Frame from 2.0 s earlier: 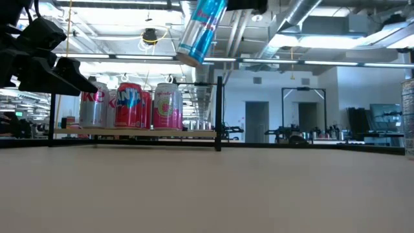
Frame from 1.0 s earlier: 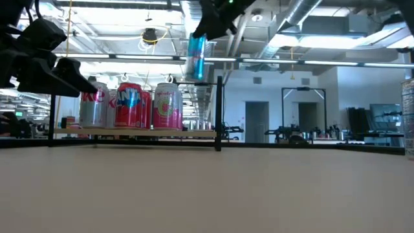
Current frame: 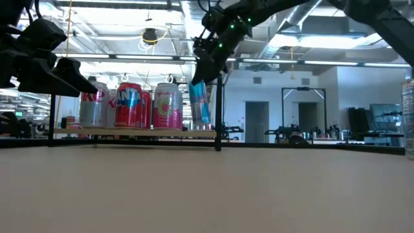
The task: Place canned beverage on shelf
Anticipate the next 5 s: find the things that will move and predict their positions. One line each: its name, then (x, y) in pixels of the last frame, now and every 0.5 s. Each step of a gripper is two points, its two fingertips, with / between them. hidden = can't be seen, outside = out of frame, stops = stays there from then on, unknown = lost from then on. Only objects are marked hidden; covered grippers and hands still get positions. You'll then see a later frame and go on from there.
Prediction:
robot's right gripper: (191, 83)/(198, 85) (192, 86)/(199, 88) (193, 89)/(201, 91) stops

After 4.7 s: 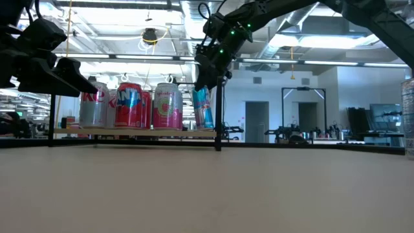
robot's right gripper: (194, 90)/(201, 92) (194, 90)/(202, 93) (194, 90)/(202, 92) (192, 89)/(202, 92) (192, 76)/(202, 80) (236, 35)/(241, 54) (327, 19)/(328, 40) (385, 62)/(404, 65) outside outside outside

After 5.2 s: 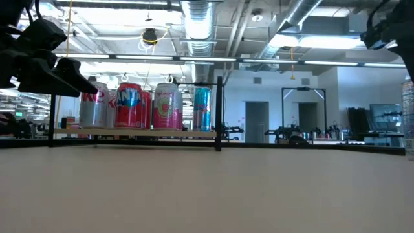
blue Red Bull can: (410, 119) (377, 109) (343, 100) (285, 104) (220, 112) (195, 115) stops
robot's right gripper: outside outside (354, 69)/(367, 81) (233, 62)/(249, 72) (192, 78)/(208, 86) (188, 83)/(208, 92) (191, 72)/(210, 83) (186, 51)/(184, 61) (197, 57)/(179, 59) (206, 73)/(185, 73) (207, 100)/(186, 99)

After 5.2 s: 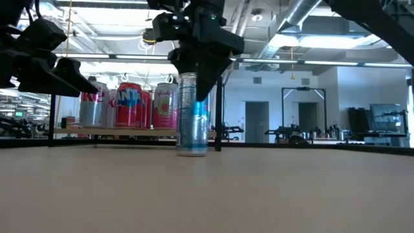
blue Red Bull can: (193, 115) (186, 114) (173, 113) (166, 113) (162, 114) stops
robot's right gripper: (202, 102)/(186, 101) (182, 98)/(194, 102) (165, 93)/(188, 102) (153, 87)/(180, 100) (152, 69)/(176, 85) (152, 61)/(172, 78) (153, 63)/(165, 76) (153, 64)/(161, 72) (154, 67)/(163, 75) (158, 80)/(167, 86) (153, 82)/(163, 88)

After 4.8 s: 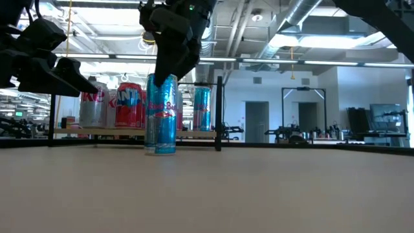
blue Red Bull can: (161, 114) (161, 114) (172, 91) (184, 75) (196, 89) (200, 101) (200, 103) stops
robot's right gripper: (157, 84)/(166, 90) (155, 83)/(164, 88) (160, 60)/(166, 67) (181, 51)/(185, 57) (193, 67)/(197, 72) (194, 85)/(199, 88) (194, 84)/(199, 88) (194, 84)/(200, 87) (195, 78)/(201, 82) (220, 37)/(225, 47) (256, 28)/(261, 33)

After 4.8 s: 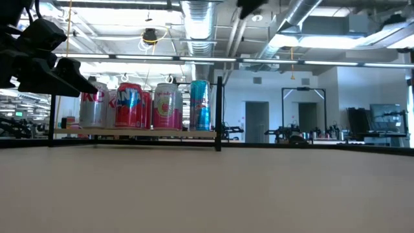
robot's left gripper: (97, 90)/(80, 94) (97, 90)/(80, 94) (97, 90)/(80, 94) (99, 75)/(79, 63) (93, 61)/(54, 38) (98, 63)/(64, 46) (92, 61)/(85, 57) (88, 59)/(88, 59) stops
robot's right gripper: (236, 9)/(239, 22) (270, 45)/(271, 56) (292, 27)/(292, 28) (302, 47)/(301, 47) (302, 72)/(302, 72) (304, 88)/(303, 89) (303, 93)/(303, 94) stops

